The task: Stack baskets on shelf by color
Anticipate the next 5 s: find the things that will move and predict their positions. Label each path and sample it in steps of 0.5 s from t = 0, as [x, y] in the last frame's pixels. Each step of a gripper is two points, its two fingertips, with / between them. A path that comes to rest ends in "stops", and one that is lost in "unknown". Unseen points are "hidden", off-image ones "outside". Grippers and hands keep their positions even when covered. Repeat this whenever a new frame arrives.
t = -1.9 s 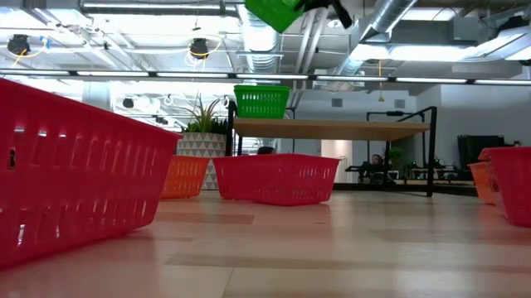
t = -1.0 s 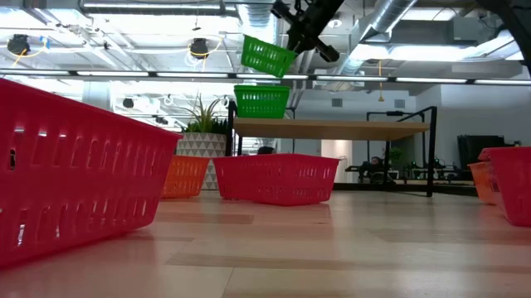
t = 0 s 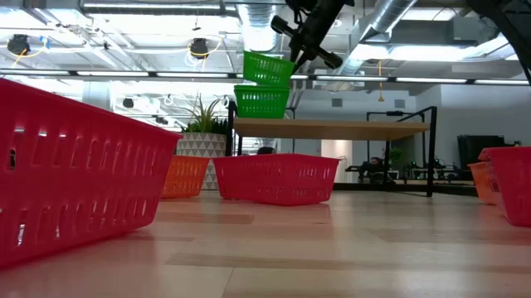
green plastic basket: [268, 70] [265, 67] [261, 65] [264, 68] [264, 71] [263, 75] [262, 82] [262, 89] [262, 92] stops
robot's right gripper: [287, 76]/[287, 76] [287, 76]/[288, 76] [281, 72]/[281, 72] [282, 75]/[283, 75] [280, 77]/[281, 77] [279, 85]/[280, 85] [277, 84]/[282, 87] [275, 83]/[284, 89] [274, 73]/[287, 82] [270, 58]/[279, 65] [262, 81]/[269, 86]

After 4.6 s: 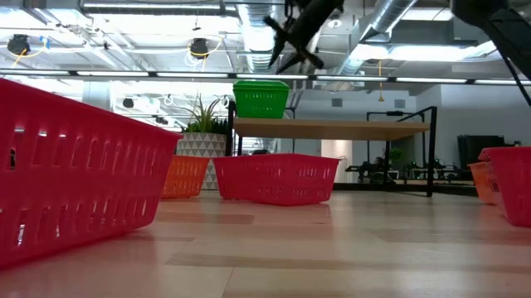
robot's right gripper: [268, 67]/[276, 73] [264, 74]/[271, 80] [332, 21]/[340, 28] [343, 47]/[356, 56] [313, 133]/[327, 136] [303, 162]/[317, 163] [303, 161]/[312, 162] [302, 161]/[310, 162] [299, 160]/[309, 162] [302, 161]/[311, 162] [319, 161]/[326, 160]

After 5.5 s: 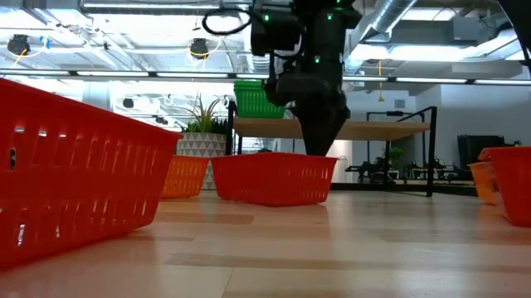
red plastic basket: [274, 179] [288, 179] [302, 179] [310, 180] [310, 180] [311, 180] [314, 180] [319, 149] [333, 83] [338, 67] [321, 98]
robot's right gripper: [320, 162]/[325, 161] [328, 161]/[333, 161] [375, 152]/[380, 153] [340, 138]/[360, 141] [379, 107]/[398, 122] [336, 125]/[350, 137] [330, 162]/[357, 177] [348, 174]/[350, 174] [345, 60]/[346, 61] [359, 65]/[359, 66] [338, 97]/[339, 97]

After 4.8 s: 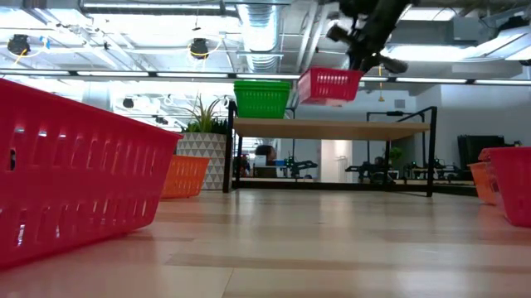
red plastic basket: [329, 86] [320, 101] [320, 104] stops
red plastic basket: [521, 185] [521, 185] [521, 185] [521, 185] [521, 185] [521, 185] [521, 185] [519, 169] [517, 169] [517, 185] [501, 184]
robot's right gripper: [346, 86]/[346, 86] [337, 104]/[338, 105] [337, 105]/[343, 107] [336, 95]/[348, 101] [398, 48]/[415, 57] [523, 51]/outside outside outside outside outside outside

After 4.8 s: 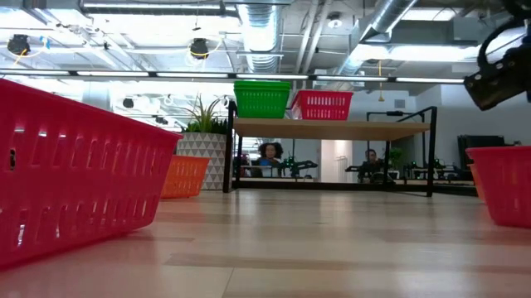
red plastic basket: [517, 185] [477, 181] [379, 60] [347, 42] [334, 58] [322, 74] [320, 84] [320, 84] [321, 94] [321, 99] [320, 102]
robot's right gripper: outside outside [397, 65]/[398, 66] [345, 29]/[345, 29] [333, 62]/[333, 62] [339, 73]/[340, 74] [336, 84]/[338, 85] [336, 83]/[339, 85] [334, 82]/[341, 86] [326, 60]/[335, 68] [332, 35]/[341, 46]

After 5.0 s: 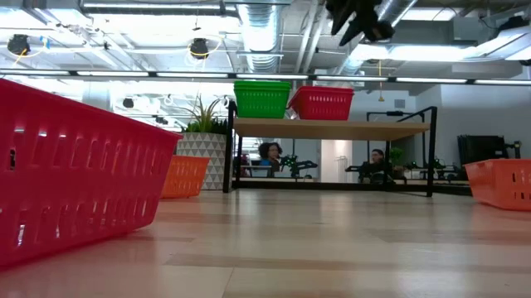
red plastic basket: [73, 172] [73, 172] [106, 173] [272, 180] [433, 185] [438, 185] [438, 185] [438, 185] [398, 96] [358, 7] [355, 36]
robot's left gripper: outside outside outside [98, 210]/[13, 193] [304, 159]/[320, 125] outside outside outside outside outside outside
robot's right gripper: [332, 35]/[341, 46] outside/[353, 9] outside outside outside outside/[411, 7] [374, 78]/[345, 87] [393, 178]/[360, 179] [366, 109]/[365, 110] [372, 15]/[372, 15] [359, 54]/[360, 54]

